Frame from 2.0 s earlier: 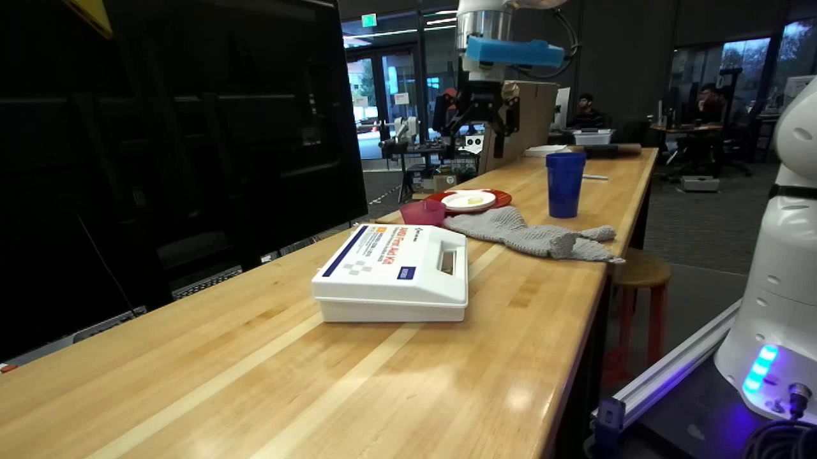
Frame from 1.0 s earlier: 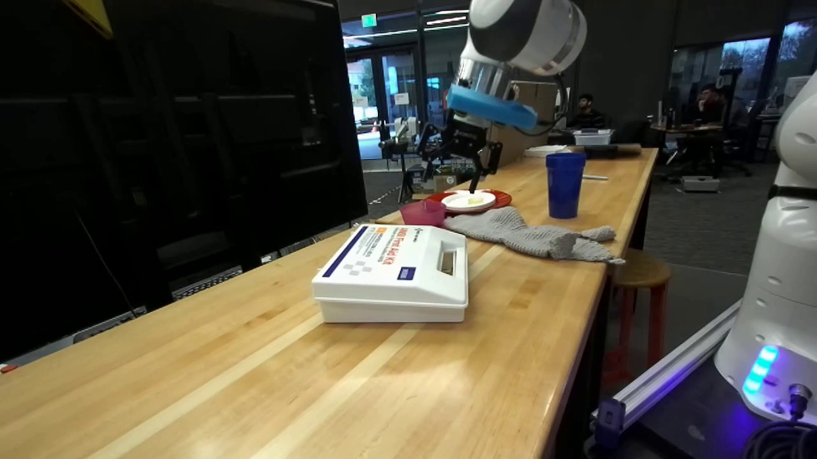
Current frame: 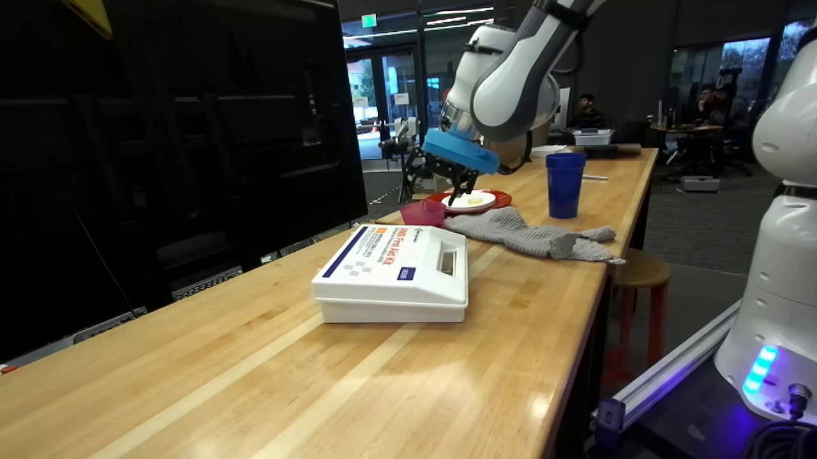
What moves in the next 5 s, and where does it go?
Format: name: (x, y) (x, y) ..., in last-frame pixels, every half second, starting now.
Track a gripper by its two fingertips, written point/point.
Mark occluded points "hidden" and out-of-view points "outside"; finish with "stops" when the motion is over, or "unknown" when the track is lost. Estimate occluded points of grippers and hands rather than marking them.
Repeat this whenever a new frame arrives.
gripper: (447, 204)/(411, 191) (439, 197)/(404, 184) (443, 203)/(410, 192) (438, 208)/(406, 196) (427, 200)/(394, 189) (431, 199)/(397, 189) (436, 200)/(403, 189) (446, 206)/(414, 195) (452, 208)/(421, 197) stops

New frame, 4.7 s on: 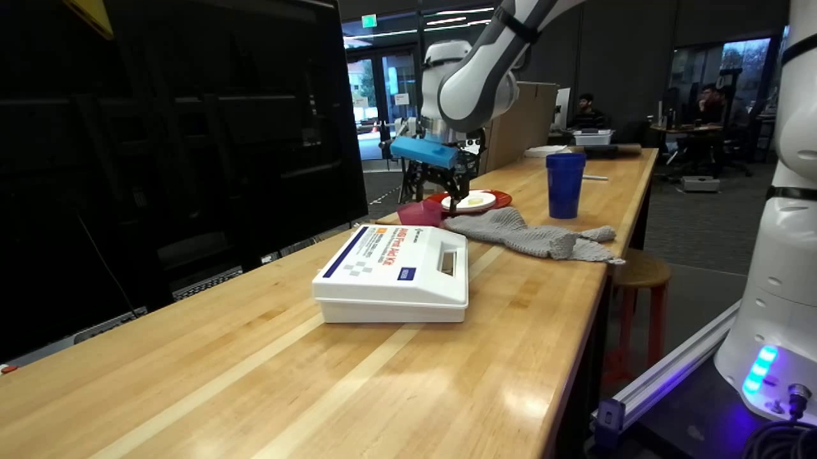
pink plastic bowl: (420, 214) (420, 214) (420, 214) (422, 215) (420, 215) (415, 216) (388, 194) (356, 159) (346, 125) (371, 108) (401, 113)
gripper: (451, 212)/(420, 202) (455, 216)/(425, 206) (457, 222)/(432, 213) (446, 225)/(439, 222) (440, 224)/(439, 223) (435, 225)/(434, 225) (416, 199)/(414, 198) (361, 160)/(360, 160) (364, 130)/(363, 129) (384, 110)/(384, 109) (416, 121)/(415, 121)

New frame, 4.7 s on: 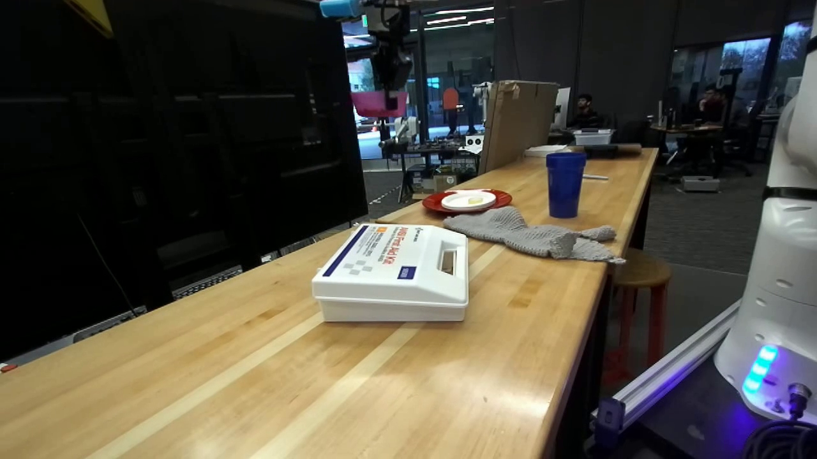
pink plastic bowl: (379, 105) (412, 117) (446, 130) (472, 140) (485, 149) (512, 147) (533, 146) (552, 146) (572, 143) (597, 134) (610, 128)
gripper: (393, 111)/(392, 111) (427, 126)/(427, 126) (457, 140)/(457, 139) (480, 147)/(480, 147) (489, 157)/(489, 156) (510, 157)/(509, 156) (531, 163)/(531, 162) (536, 164)/(537, 164) (556, 152)/(557, 151) (589, 148)/(589, 147) (611, 138)/(611, 137)

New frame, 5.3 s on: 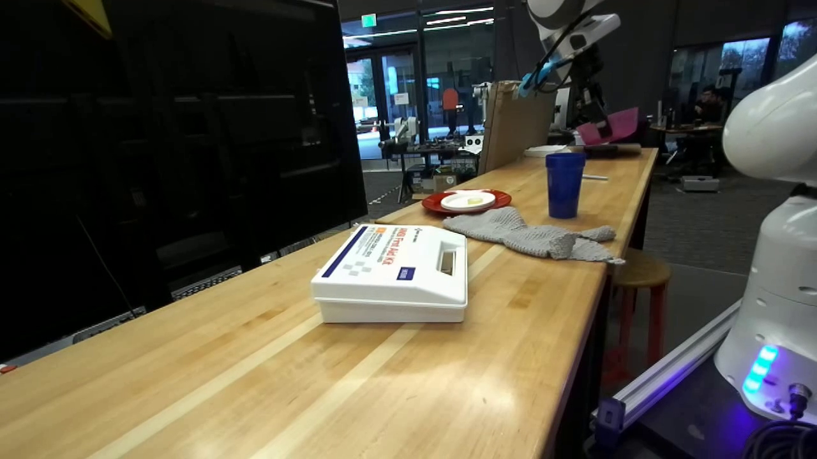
gripper: (607, 137)/(607, 136) (619, 125)/(619, 124) (613, 132)/(613, 132) (621, 131)/(620, 131) (619, 126)/(618, 126) (625, 123)/(625, 123) (625, 126)/(624, 126) (623, 130)/(623, 130) (618, 124)/(617, 124) (609, 130)/(608, 130) (610, 122)/(610, 122)

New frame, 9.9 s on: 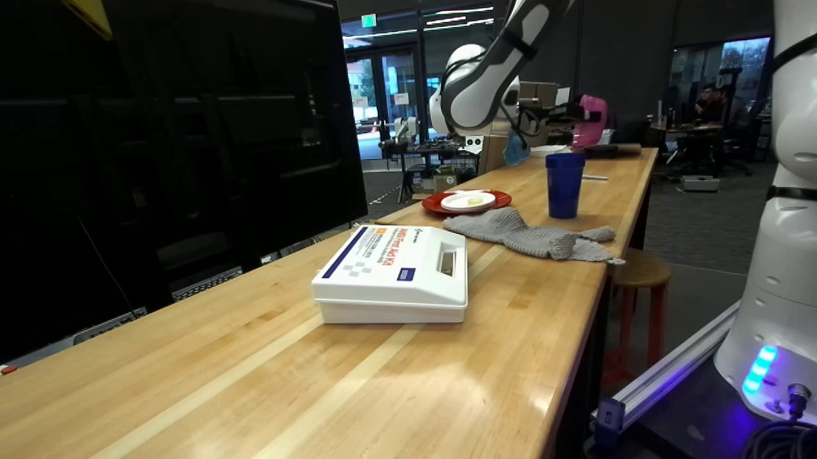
gripper: (601, 117)/(601, 117) (601, 116)/(600, 117) (599, 116)/(598, 116) (598, 113)/(597, 113) (599, 112)/(599, 112) (601, 106)/(601, 106) (603, 104)/(602, 104) (602, 104)/(601, 104) (600, 107)/(599, 108) (597, 111)/(597, 111) (592, 103)/(592, 103)

